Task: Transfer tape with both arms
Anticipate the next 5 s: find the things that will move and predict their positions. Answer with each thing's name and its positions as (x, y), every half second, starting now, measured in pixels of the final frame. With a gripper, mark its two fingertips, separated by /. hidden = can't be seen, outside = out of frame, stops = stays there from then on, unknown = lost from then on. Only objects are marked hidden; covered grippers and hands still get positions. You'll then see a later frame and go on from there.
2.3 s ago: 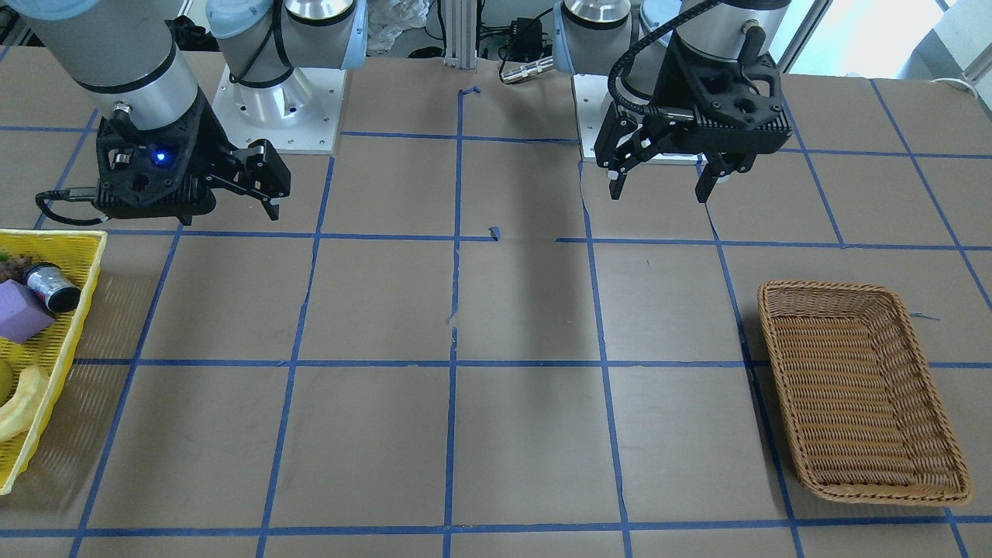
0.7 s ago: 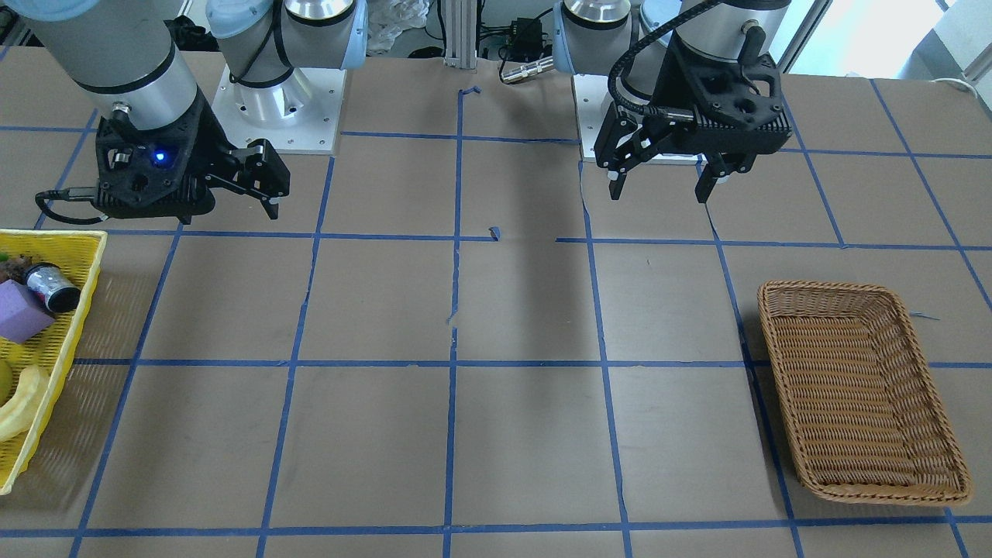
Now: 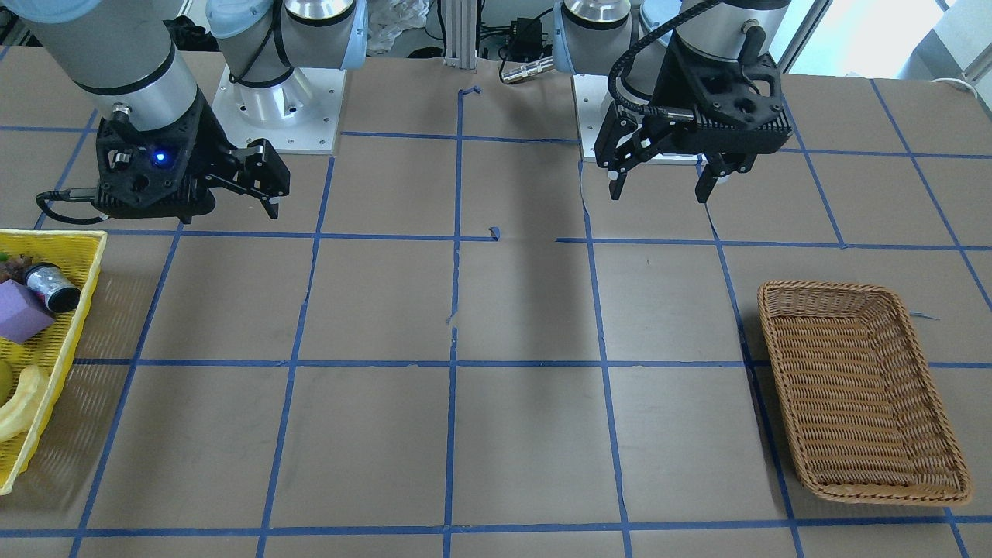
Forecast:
yellow tape roll: (0, 380) (0, 380) (0, 380) (0, 380) (0, 380) (0, 380) (0, 380) (0, 380) (0, 380) (6, 379) (35, 377)
robot's right gripper: (272, 211)/(194, 216) (273, 211)/(196, 216) (274, 210)/(196, 215) (275, 210)/(197, 215) (244, 233)/(168, 235) (81, 287)/(2, 295) outside (5, 372)/outside (22, 370)/outside (9, 369)/outside outside

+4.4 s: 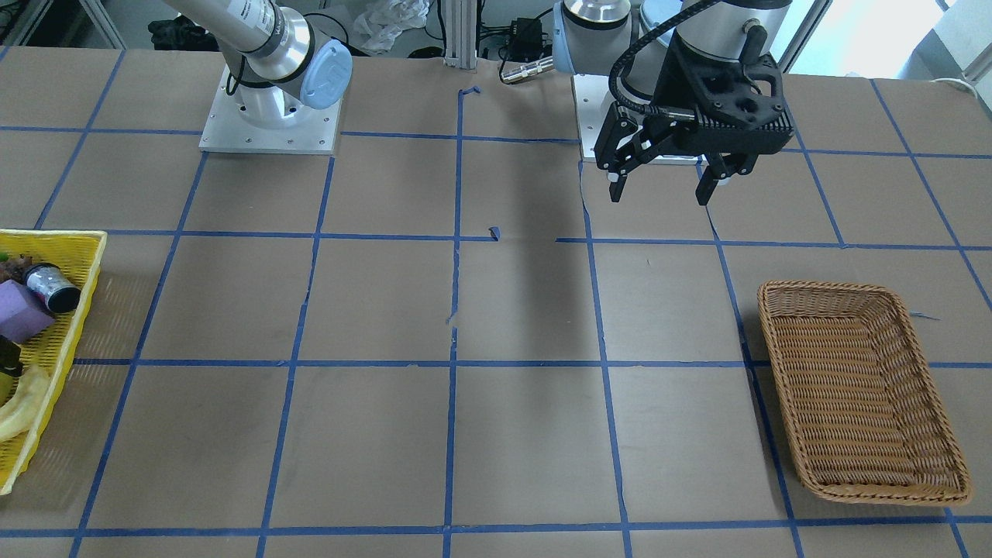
yellow tape roll: (0, 380) (29, 377) (57, 375) (168, 384) (379, 407) (437, 401) (446, 386) (453, 373) stops
robot's left gripper: (696, 200)/(617, 198) (697, 196)/(618, 194) (697, 196)/(618, 194) (698, 194)/(619, 192) (698, 194)/(619, 191) (698, 194)/(619, 191) (698, 194)/(618, 191) (699, 195)/(620, 193) (666, 231)/(596, 238) (554, 286)/(511, 314) (488, 319)/(450, 357)
robot's right gripper: (17, 369)/outside outside (2, 352)/outside (234, 359)/(216, 360) (442, 390)/(427, 389) (501, 391)/(487, 390) (490, 372)/(477, 369) (490, 365)/(459, 358) (392, 349)/(323, 337) (265, 256)/(188, 250) (262, 235)/(185, 230)

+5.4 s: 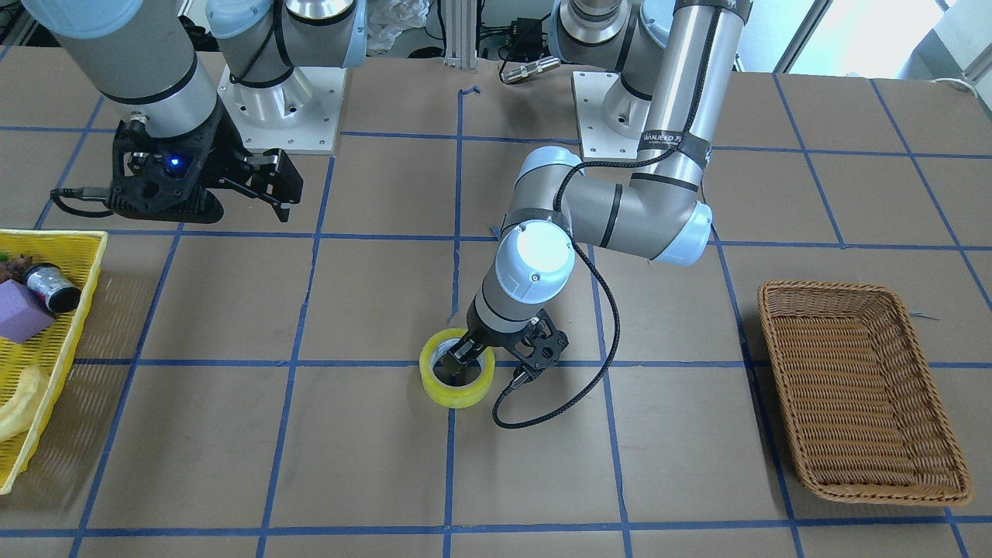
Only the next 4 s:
yellow tape roll: (457, 367) (484, 376) (558, 380) (743, 374) (835, 376) (840, 385) stops
robot's left gripper: (490, 331)/(453, 366) (482, 350)/(471, 358) (582, 375)/(569, 377) (788, 381)/(773, 377) (882, 384)/(868, 379) (893, 379)/(861, 368) (852, 328)/(784, 307) (743, 226)/(666, 225) (686, 198)/(608, 196)

